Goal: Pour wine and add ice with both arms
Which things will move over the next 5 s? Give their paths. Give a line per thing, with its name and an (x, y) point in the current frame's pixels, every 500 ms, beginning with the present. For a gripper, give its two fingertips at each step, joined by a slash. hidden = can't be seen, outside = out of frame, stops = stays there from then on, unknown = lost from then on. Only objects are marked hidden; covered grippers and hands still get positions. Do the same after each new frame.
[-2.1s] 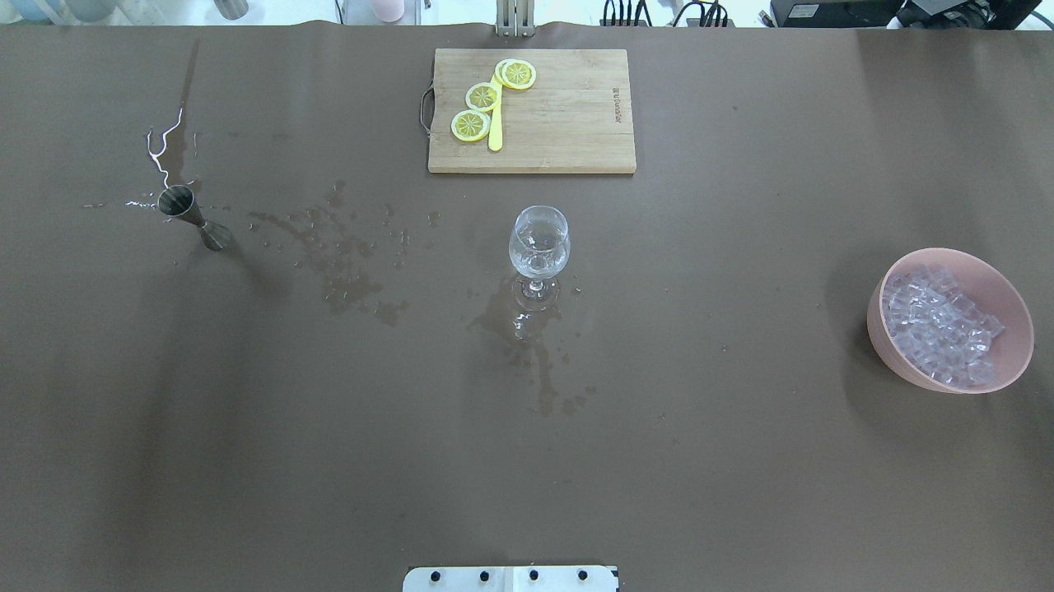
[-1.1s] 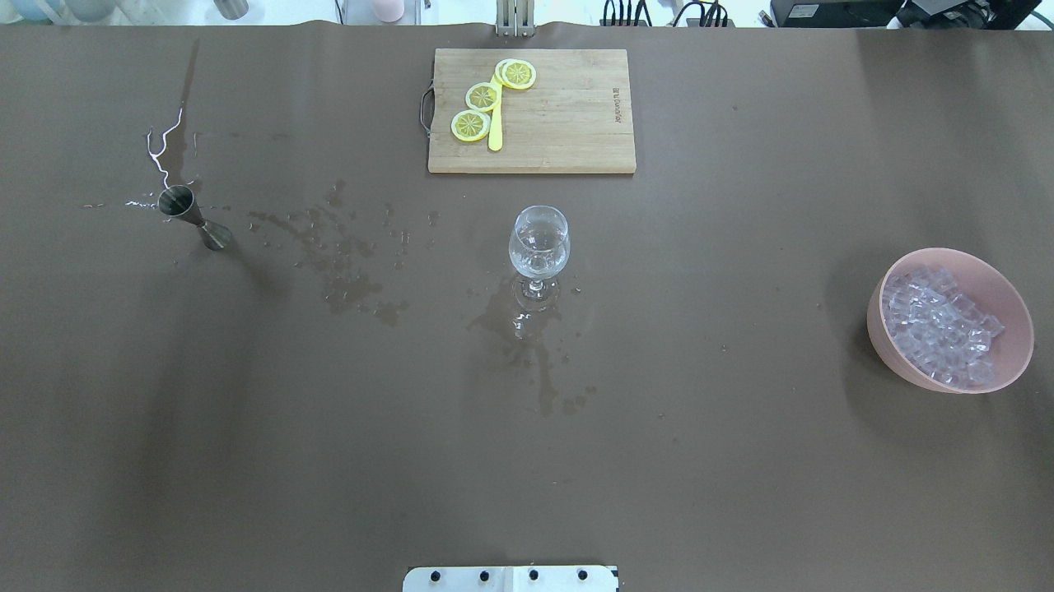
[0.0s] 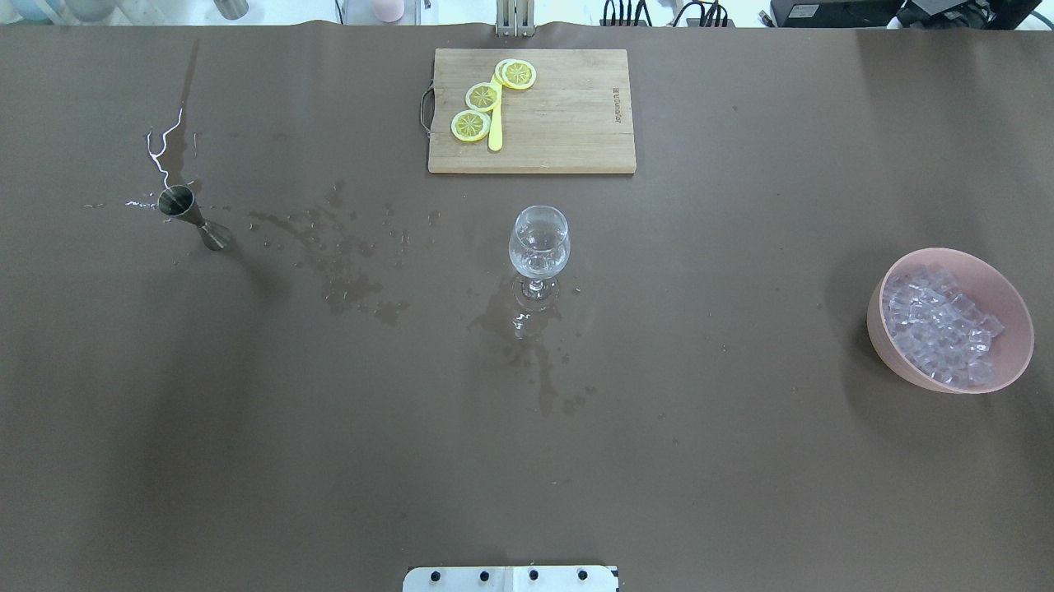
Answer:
robot's left gripper: outside outside outside outside outside outside/(4, 148) (29, 164)/(95, 164) (46, 196)/(112, 190) (84, 223)/(148, 213) (118, 241)/(182, 234) (168, 248)/(229, 240)

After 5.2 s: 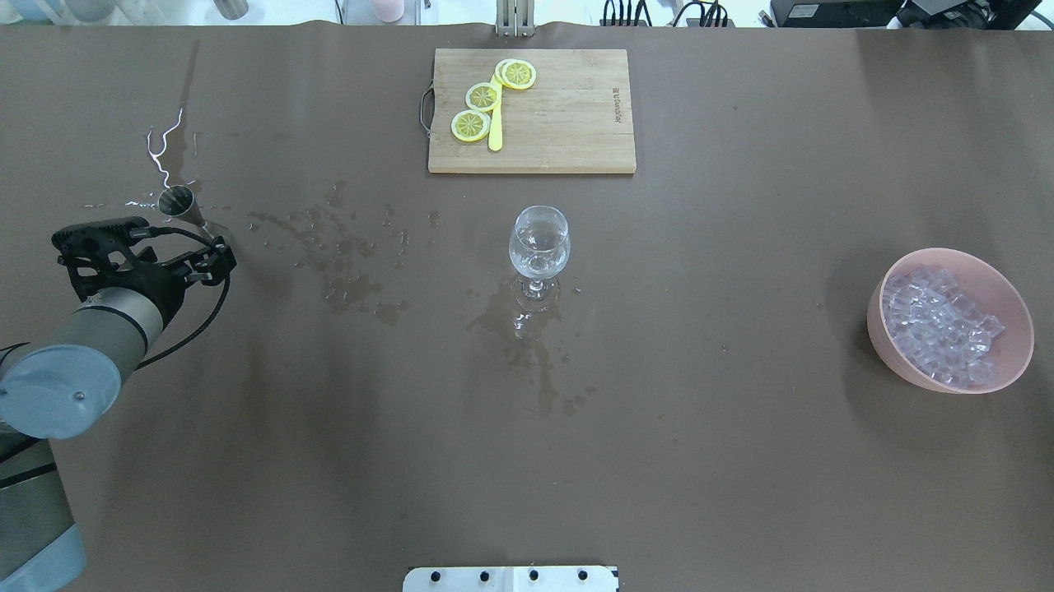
robot's left gripper: (178, 246)/(239, 238) (166, 234)/(226, 224) (185, 230)/(243, 217) (193, 222)/(251, 210) (188, 224)/(245, 211) (190, 225)/(246, 211) (188, 226)/(245, 213) (195, 223)/(248, 211) (194, 222)/(245, 211) (194, 219)/(241, 208) (199, 214)/(235, 205)

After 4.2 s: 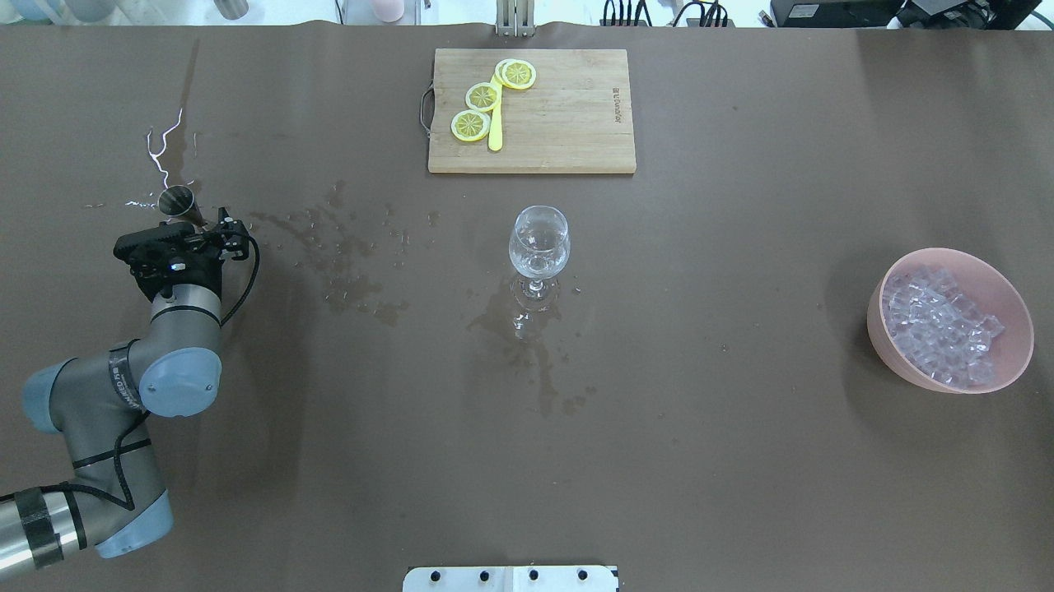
steel jigger: (194, 217) (193, 215) (191, 213) (195, 205) (218, 179) (241, 153) (293, 144) (341, 158) (385, 167) (418, 168) (444, 194)
robot's left gripper: (193, 221)/(243, 210) (196, 217)/(240, 207) (202, 211)/(230, 205) (213, 203)/(226, 200) (225, 174)/(239, 172) (251, 148)/(266, 148) (304, 143)/(319, 145) (351, 168)/(366, 169) (402, 175)/(416, 176) (432, 175)/(447, 179) (452, 198)/(466, 205)

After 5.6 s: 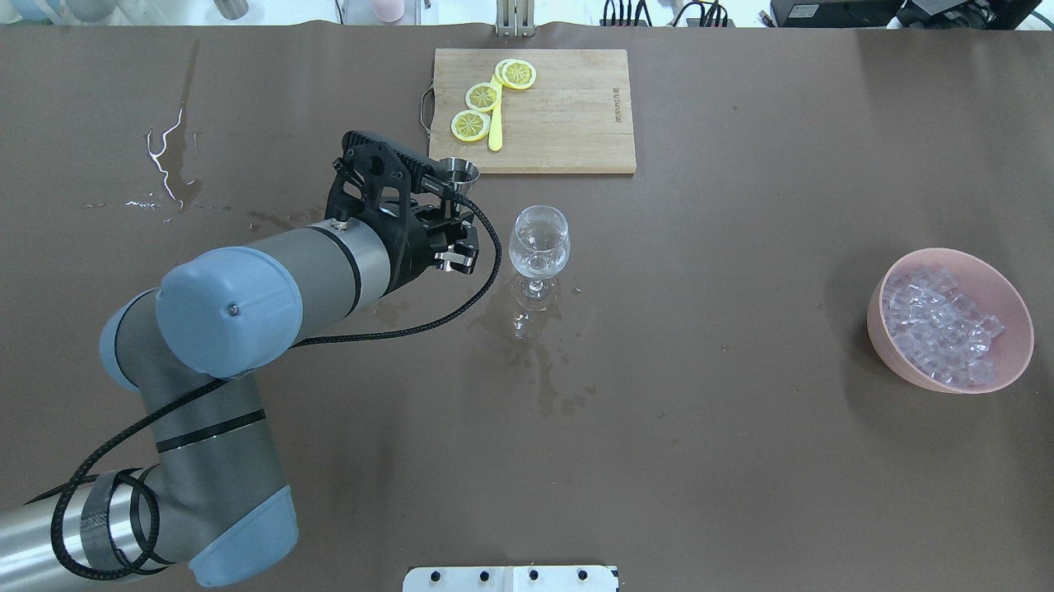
steel jigger: (453, 209) (471, 233) (489, 246) (502, 248) (510, 252) (511, 259) (508, 267) (502, 267) (507, 255) stops
robot's left gripper: (458, 212)/(471, 218) (472, 232)/(486, 239) (487, 248)/(501, 256) (496, 249)/(510, 257) (505, 256)/(520, 264) (512, 264)/(527, 273) (509, 272)/(523, 281) (495, 258)/(509, 267) (495, 246)/(509, 254) (491, 250)/(505, 259) (485, 254)/(499, 264)

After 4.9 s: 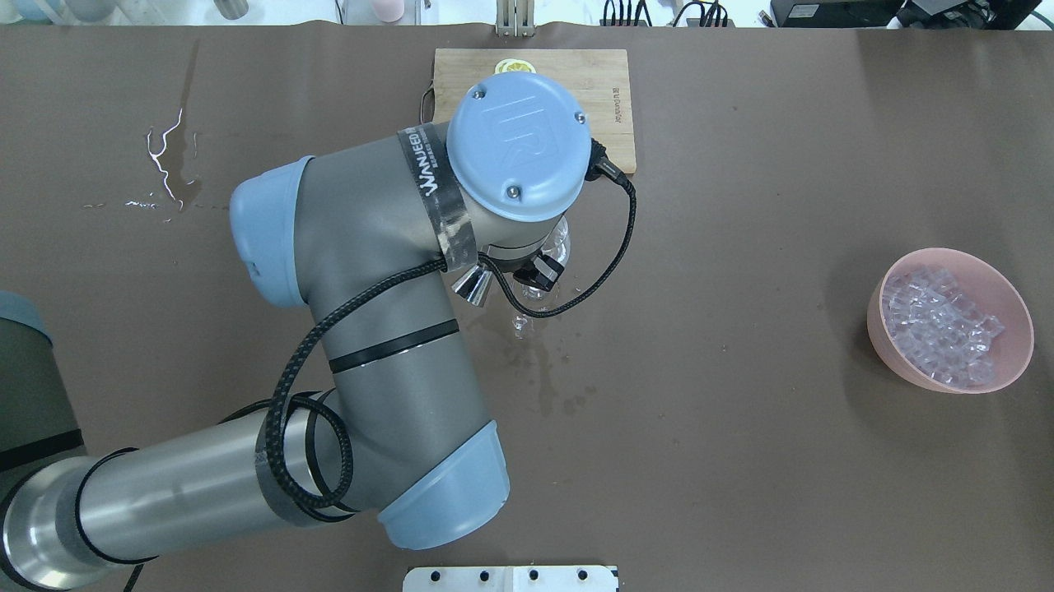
steel jigger: (504, 258) (496, 249) (493, 243) (489, 241) (480, 236) (429, 192) (345, 126) (246, 98) (179, 112) (154, 142) (149, 160)
robot's left gripper: (486, 254)/(500, 263) (481, 239)/(494, 249) (478, 224)/(492, 235) (462, 226)/(476, 238) (462, 226)/(476, 238) (427, 201)/(443, 211) (339, 125)/(355, 132) (249, 90)/(265, 96) (210, 112)/(223, 117) (174, 137)/(186, 140) (171, 149)/(182, 150)

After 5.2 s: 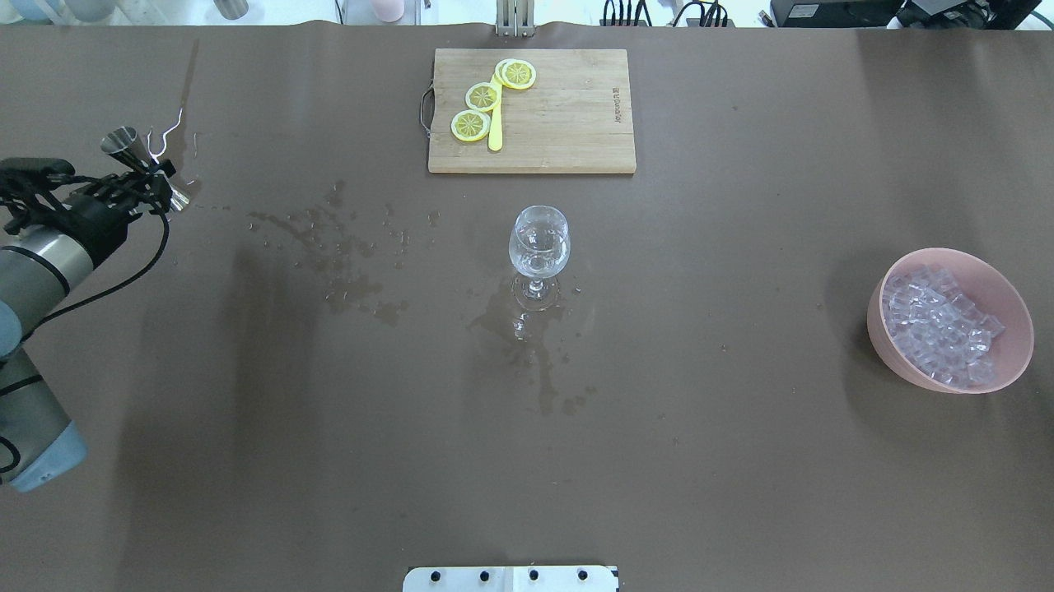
steel jigger: (147, 168) (153, 187) (136, 178) (143, 186) (150, 195) (159, 203) (167, 207) (172, 210) (177, 214) stops
robot's left gripper: (184, 164)/(195, 165) (187, 183)/(199, 183) (166, 172)/(179, 172) (175, 181)/(188, 180) (178, 185)/(191, 184) (189, 194)/(202, 193) (195, 196)/(208, 195) (193, 198)/(213, 197) (192, 198)/(215, 198) (187, 199)/(219, 199) (174, 204)/(228, 203)

